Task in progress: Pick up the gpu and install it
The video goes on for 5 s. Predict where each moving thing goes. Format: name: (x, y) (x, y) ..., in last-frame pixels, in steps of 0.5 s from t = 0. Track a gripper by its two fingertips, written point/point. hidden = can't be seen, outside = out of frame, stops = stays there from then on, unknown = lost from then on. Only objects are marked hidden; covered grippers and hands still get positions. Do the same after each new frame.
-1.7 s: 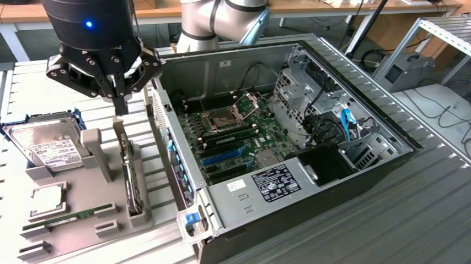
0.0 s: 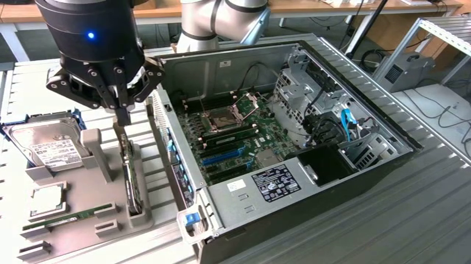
gripper: (126, 121)/(126, 121) (127, 125)/(127, 125) (128, 128)/(127, 128) (129, 131)/(128, 131) (129, 134)/(129, 135) (130, 135)/(129, 135) (130, 135)/(129, 135) (130, 135)/(129, 135) (139, 133)/(120, 137) (142, 133)/(117, 137) (141, 134)/(117, 139)

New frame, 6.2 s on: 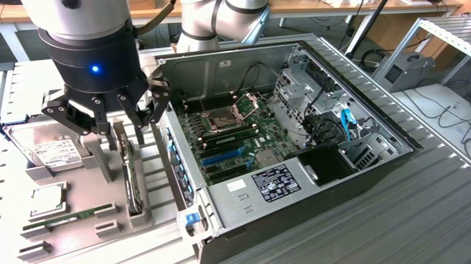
gripper: (141, 141)/(117, 146) (141, 143)/(118, 147) (142, 144)/(118, 149) (142, 145)/(119, 150) (143, 150)/(120, 155) (145, 157)/(123, 162) (143, 164)/(122, 168) (139, 168)/(120, 173) stops

